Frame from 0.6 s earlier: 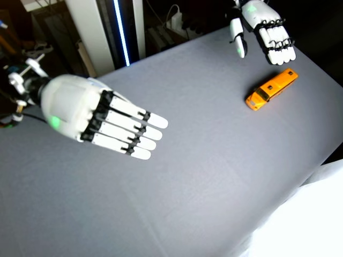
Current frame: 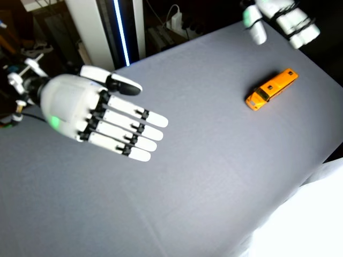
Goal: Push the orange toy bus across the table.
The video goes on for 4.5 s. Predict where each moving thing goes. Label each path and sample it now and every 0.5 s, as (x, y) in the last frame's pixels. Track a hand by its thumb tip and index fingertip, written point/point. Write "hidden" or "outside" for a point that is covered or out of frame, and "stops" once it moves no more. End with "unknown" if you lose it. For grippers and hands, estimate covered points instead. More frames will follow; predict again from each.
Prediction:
orange toy bus: (272, 89) (272, 89) (272, 89) (271, 90) (270, 90) (253, 101) (235, 112) (215, 125) (198, 135) (183, 144)
left robot hand: (141, 90)/(167, 123) (142, 89)/(167, 122) (142, 88)/(168, 120) (143, 87)/(169, 119) (143, 85)/(169, 118) (142, 85)/(169, 118) (140, 84)/(165, 114) (129, 78)/(151, 92) (123, 69)/(148, 72) (125, 47)/(159, 40)
right robot hand: (262, 43)/(297, 47) (267, 47)/(299, 52) (273, 51)/(301, 57) (274, 57)/(300, 64) (269, 63)/(294, 72) (259, 69)/(283, 80) (252, 66)/(279, 77) (257, 35)/(298, 40) (253, 28)/(301, 28) (247, 17)/(308, 14)

